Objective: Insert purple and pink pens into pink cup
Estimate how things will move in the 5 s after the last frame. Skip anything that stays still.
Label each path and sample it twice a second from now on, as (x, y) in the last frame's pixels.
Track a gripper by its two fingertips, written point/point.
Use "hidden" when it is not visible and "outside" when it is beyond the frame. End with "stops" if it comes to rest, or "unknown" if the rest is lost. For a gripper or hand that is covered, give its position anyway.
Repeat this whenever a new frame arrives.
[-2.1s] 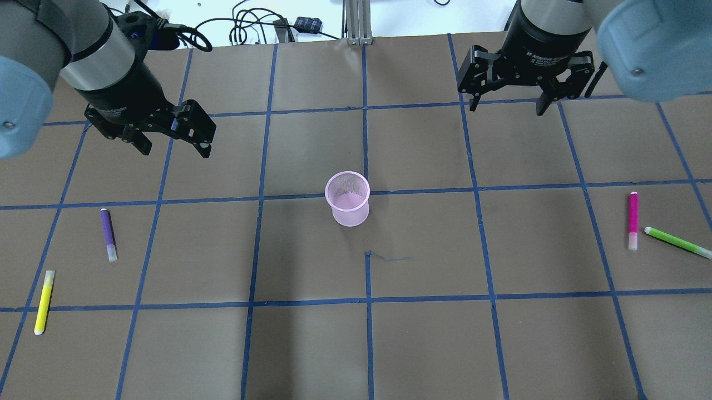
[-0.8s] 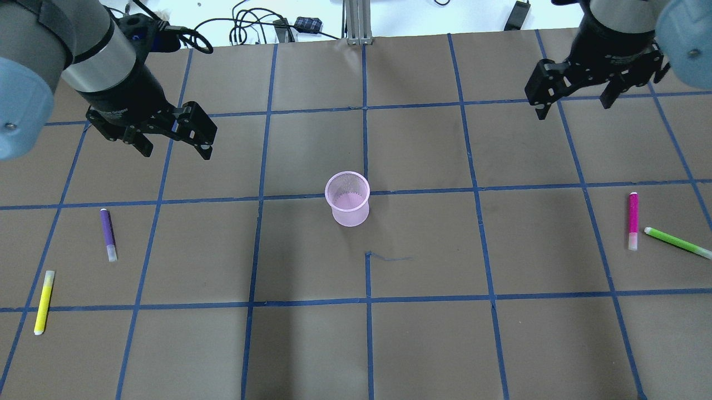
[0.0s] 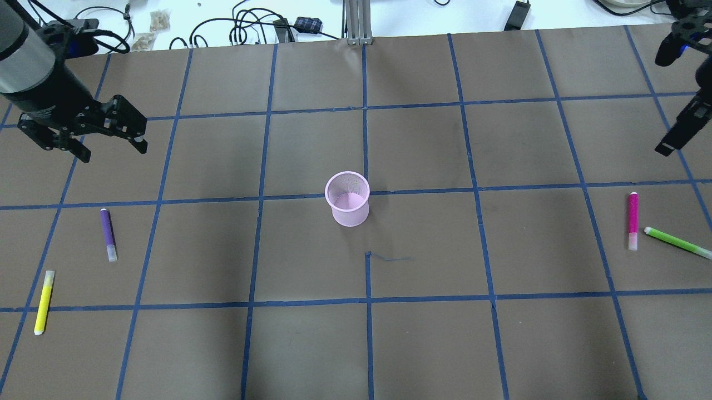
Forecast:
purple pen: (108, 234) (108, 234) (108, 234) (108, 234) (108, 234) (108, 234) (108, 234) (106, 231) (96, 211) (88, 190) (89, 167)
pink pen: (633, 220) (633, 220) (633, 220) (633, 220) (632, 219) (628, 216) (624, 213) (613, 206) (563, 179) (507, 157) (435, 152)
robot's left gripper: (92, 159)/(145, 151) (56, 180)/(104, 165) (64, 189)/(107, 175) (73, 202)/(112, 188) (77, 215)/(114, 201) (87, 220)/(119, 207) (92, 221)/(120, 210) (100, 220)/(117, 213) (101, 209)/(108, 206) (80, 162)/(88, 160) (84, 140)/(92, 138)
robot's right gripper: (661, 151)/(687, 120) (677, 178)/(674, 138) (659, 202)/(635, 164) (643, 200)/(608, 172) (646, 209)/(612, 183) (643, 212)/(613, 191) (633, 207)/(622, 199) (630, 198)/(623, 192) (598, 175)/(594, 168) (528, 158)/(527, 150) (463, 153)/(462, 144)

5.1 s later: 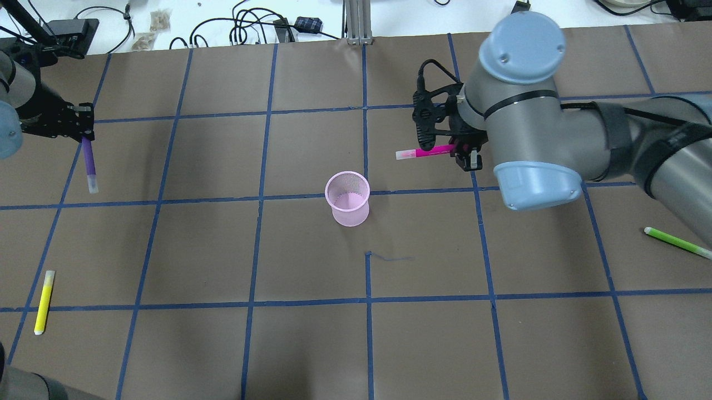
purple pen: (89, 164) (89, 165) (90, 168) (91, 168) (92, 169) (95, 167) (148, 149) (222, 135) (293, 124) (322, 145) (338, 164)
pink pen: (426, 151) (388, 158) hidden hidden (364, 187) (355, 196) stops
robot's left gripper: (84, 139)/(92, 138) (85, 141)/(93, 139) (86, 143)/(94, 141) (87, 143)/(95, 142) (88, 144)/(96, 142) (90, 141)/(98, 140) (139, 113)/(147, 112) (214, 91)/(221, 89) (280, 96)/(288, 93) (310, 121)/(318, 118) (322, 135)/(330, 131)
robot's right gripper: (455, 153)/(454, 144) (412, 156)/(410, 147) (393, 162)/(390, 154) (386, 176)/(383, 168) (383, 184)/(378, 172) (382, 188)/(374, 166) (412, 154)/(407, 128) (479, 123)/(480, 91) (479, 124)/(497, 95) (467, 111)/(510, 92) (484, 98)/(547, 92)

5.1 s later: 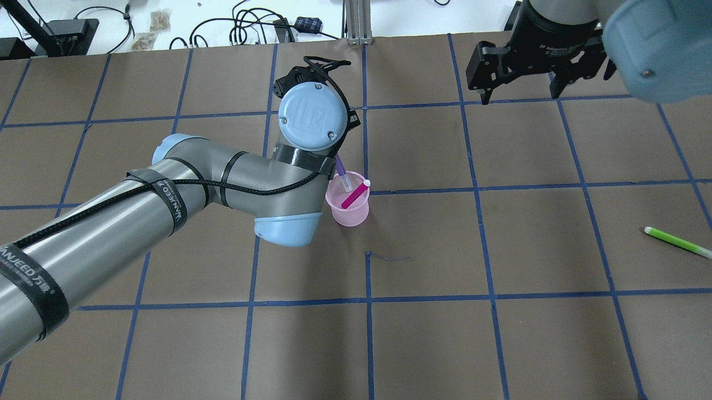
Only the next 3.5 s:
purple pen: (339, 167) (340, 176) (347, 179) (349, 184) (351, 188) stops
robot's left gripper: (322, 137)/(330, 134) (321, 147)/(329, 144) (326, 153)/(339, 146) (315, 158)/(353, 140) (308, 152)/(347, 134) (250, 123)/(293, 108) (200, 120)/(248, 114) (169, 134)/(220, 129)
robot's right gripper: (485, 99)/(549, 94) (480, 104)/(543, 102) (483, 102)/(547, 101) (482, 104)/(545, 103) (476, 82)/(537, 80) (473, 86)/(533, 84) (474, 86)/(534, 84) (482, 87)/(543, 83)

